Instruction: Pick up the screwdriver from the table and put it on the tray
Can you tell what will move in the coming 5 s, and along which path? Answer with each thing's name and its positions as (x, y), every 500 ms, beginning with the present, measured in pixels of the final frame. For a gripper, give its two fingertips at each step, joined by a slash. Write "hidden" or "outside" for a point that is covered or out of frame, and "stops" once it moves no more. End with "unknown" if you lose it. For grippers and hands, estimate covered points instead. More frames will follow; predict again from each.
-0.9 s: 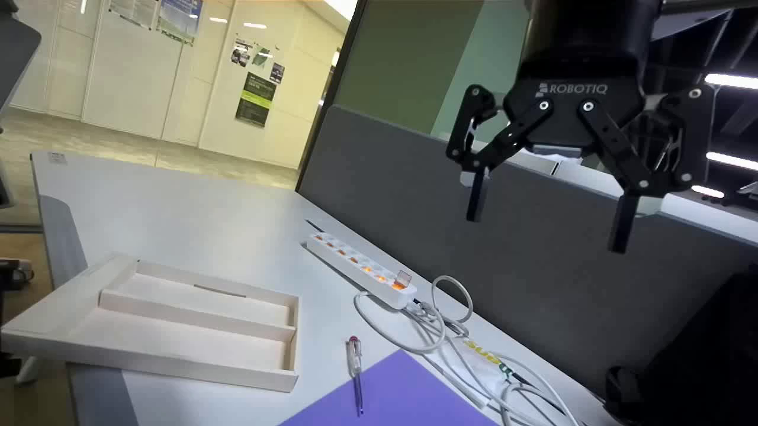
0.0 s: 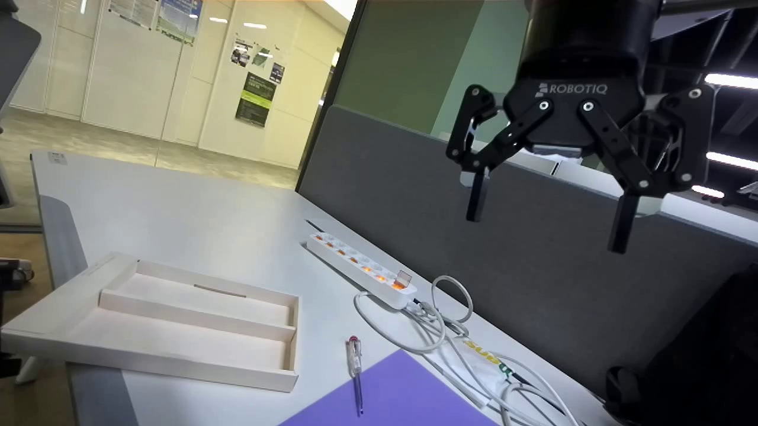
gripper: (612, 248)/(481, 222) (608, 256)/(480, 230) (570, 299)/(471, 280) (512, 338)/(443, 336) (492, 346)/(427, 343) (490, 346)/(425, 344) (414, 328)/(359, 328) (382, 320)/(330, 321) (380, 344)/(325, 337) (371, 349)/(318, 338) (376, 356)/(340, 348)

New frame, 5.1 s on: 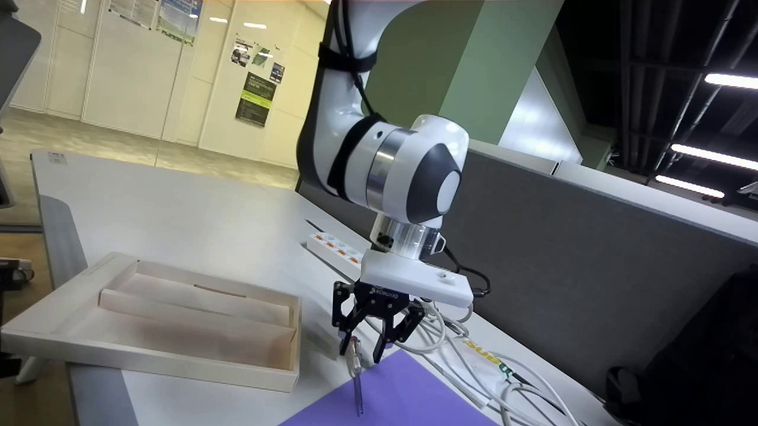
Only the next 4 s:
clear screwdriver with red cap: (355, 368) (358, 368) (347, 334) (336, 298) (303, 288) (292, 303) (282, 318) (287, 313) (293, 313)
wooden tray with compartments: (173, 322) (173, 322) (173, 322) (173, 322) (173, 322) (174, 322) (174, 322) (183, 320) (189, 319)
gripper: (375, 357)/(343, 351) (365, 362)/(354, 360) (360, 343)/(349, 342) (339, 292)/(329, 294) (297, 279)/(287, 280) (281, 288)/(271, 290) (282, 311)/(272, 313) (289, 307)/(275, 310) (306, 293)/(269, 302)

